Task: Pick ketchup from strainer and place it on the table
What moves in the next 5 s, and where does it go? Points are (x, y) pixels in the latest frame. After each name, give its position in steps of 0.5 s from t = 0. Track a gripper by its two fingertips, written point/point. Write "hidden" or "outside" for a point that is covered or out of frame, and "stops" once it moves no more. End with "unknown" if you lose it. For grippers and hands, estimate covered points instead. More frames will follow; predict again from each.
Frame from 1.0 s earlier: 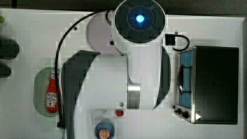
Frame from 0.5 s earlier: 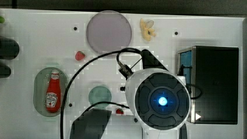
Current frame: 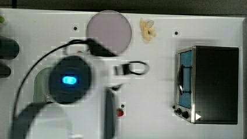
red ketchup bottle: (53, 92) (53, 92) (53, 92) (53, 92) (53, 92) (54, 91) (49, 83) (42, 74) (37, 65) hidden hidden
gripper: (111, 80)/(90, 67) (52, 88)/(29, 85) (36, 96)/(14, 98) (52, 95)/(33, 96) (60, 101)/(43, 100) (60, 98)/(48, 98) (56, 100)/(45, 99) (30, 92)/(16, 88) (45, 75)/(30, 69) (104, 57)/(92, 49) (139, 63)/(128, 55)

